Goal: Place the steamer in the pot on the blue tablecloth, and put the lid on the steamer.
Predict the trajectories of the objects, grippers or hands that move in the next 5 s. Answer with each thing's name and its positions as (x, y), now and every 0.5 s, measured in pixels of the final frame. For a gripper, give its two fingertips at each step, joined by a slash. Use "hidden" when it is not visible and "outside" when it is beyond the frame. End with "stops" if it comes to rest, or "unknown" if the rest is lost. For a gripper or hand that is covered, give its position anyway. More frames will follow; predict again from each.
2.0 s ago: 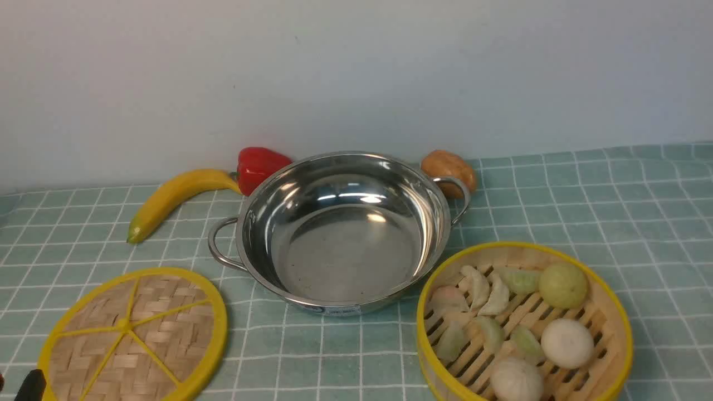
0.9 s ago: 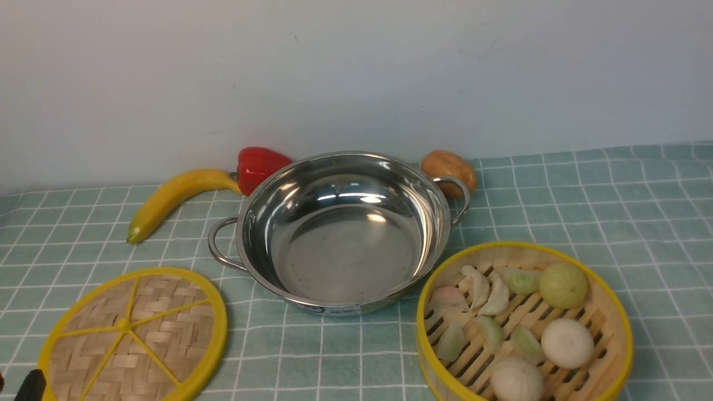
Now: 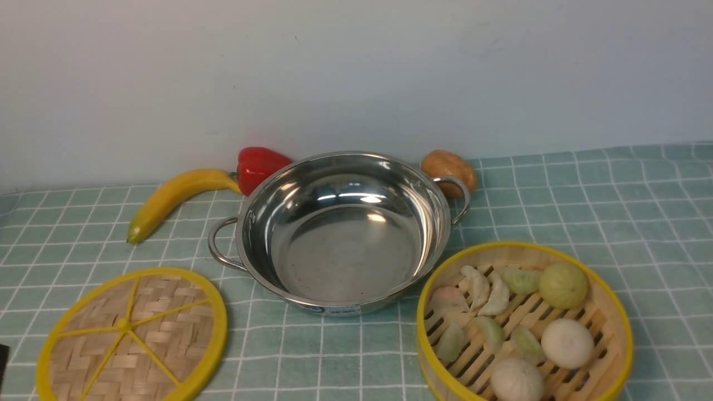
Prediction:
yellow-rimmed bamboo steamer with food: (525, 331) (525, 331) (525, 331) (525, 331) (525, 331) (541, 343) (526, 332) (430, 259) (334, 186) (344, 227) (343, 229)
robot's left gripper: outside outside outside (41, 341)/(73, 341) (57, 333)/(87, 333) (61, 333)/(91, 333) (63, 333)/(93, 332) (66, 329)/(95, 328) (67, 329)/(96, 329) (68, 329)/(97, 328) (77, 307)/(105, 307)
robot's right gripper: outside outside outside (682, 283)/(709, 284) (612, 311)/(636, 310) (611, 336)/(628, 336) (666, 304)/(673, 303) (528, 137)/(534, 136) (408, 158)/(413, 158) (411, 202)/(415, 201) (392, 192)/(416, 188)

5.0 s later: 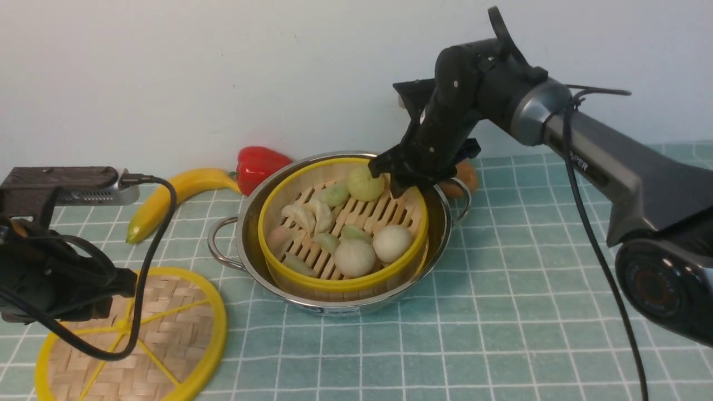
yellow-rimmed woven bamboo lid: (131, 339) (131, 339) (131, 339) (138, 266) (146, 175) (298, 194) (340, 219) stops
robot's left gripper: (77, 307)/(105, 307) (112, 317)/(137, 317) (98, 322)/(123, 321) (119, 327)/(132, 326) (60, 147)/(75, 149) (311, 165)/(321, 170) (338, 191)/(348, 196) stops
robot's right gripper: (392, 192)/(416, 188) outside outside outside outside outside outside stops

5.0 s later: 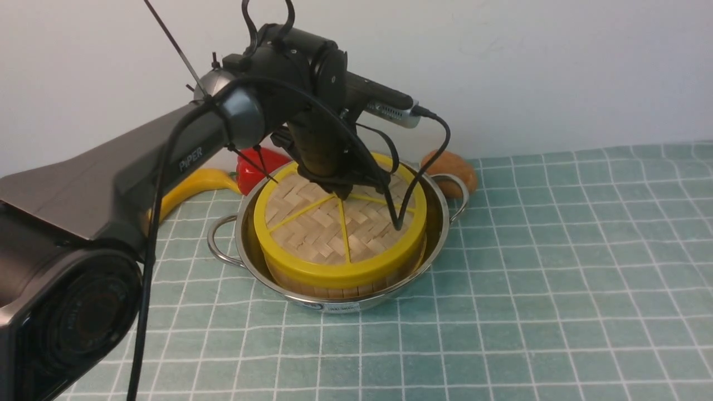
robot's left gripper: (337, 190)/(347, 195) (276, 36)/(334, 62) outside (136, 223)/(136, 223) (155, 335)/(156, 335) (100, 311)/(103, 313) outside outside/(9, 383) outside/(11, 383) stops

